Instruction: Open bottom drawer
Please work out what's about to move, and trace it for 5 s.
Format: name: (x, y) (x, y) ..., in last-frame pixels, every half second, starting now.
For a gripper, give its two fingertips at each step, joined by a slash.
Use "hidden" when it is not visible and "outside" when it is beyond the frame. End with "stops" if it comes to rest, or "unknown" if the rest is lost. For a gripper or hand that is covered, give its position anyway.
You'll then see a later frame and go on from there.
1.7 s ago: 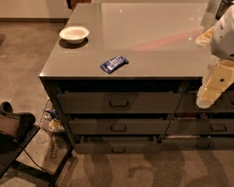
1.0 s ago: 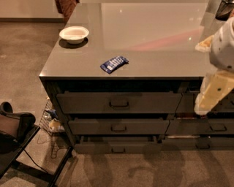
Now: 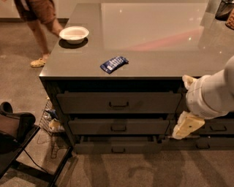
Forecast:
robot gripper: (184, 77)/(176, 137) (178, 87)/(171, 144) (173, 97)/(166, 152) (165, 117)/(162, 163) (162, 121)/(159, 164) (158, 123)/(156, 163) (151, 128)/(151, 166) (145, 133)/(146, 169) (139, 139)/(140, 172) (133, 143)/(135, 175) (130, 143)/(134, 173)

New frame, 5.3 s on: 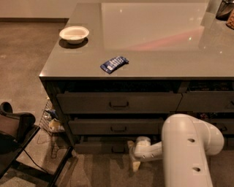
robot gripper: (129, 141)/(135, 171) (129, 143)/(134, 166) (129, 142)/(133, 159) (129, 143)/(132, 155) (129, 143)/(132, 153) (129, 143)/(132, 153) (129, 143)/(132, 153) (129, 143)/(132, 153) (129, 143)/(133, 158) (129, 143)/(134, 165) (129, 144)/(136, 173)

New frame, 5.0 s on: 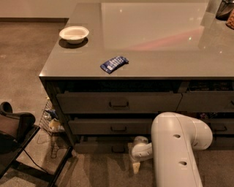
grey drawer with metal handle: (118, 144) (118, 144) (118, 144) (118, 144) (118, 144) (118, 148) (118, 150) (118, 150) (118, 151) (118, 153) (118, 153)
robot gripper: (129, 144)/(136, 173) (129, 142)/(136, 171) (129, 140)/(136, 169) (132, 140)/(137, 166) (133, 140)/(136, 160) (134, 145)/(137, 160) (135, 151)/(137, 160) (135, 152)/(137, 160) (135, 154)/(137, 162) (135, 157)/(137, 166) (135, 158)/(137, 167)

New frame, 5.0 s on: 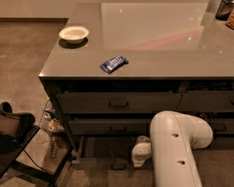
grey drawer with metal handle: (118, 153) (118, 155) (118, 157) (118, 159) (118, 160) (118, 162) (118, 163) (118, 164) (118, 165) (118, 168) (118, 170)
robot gripper: (135, 158)/(137, 167) (135, 160)/(137, 169) (136, 165)/(138, 174) (137, 168)/(138, 178) (137, 171)/(139, 180) (138, 174)/(140, 183) (138, 176)/(140, 186) (139, 178)/(141, 186) (139, 180)/(141, 186) (139, 184)/(141, 186) (139, 186)/(142, 186)

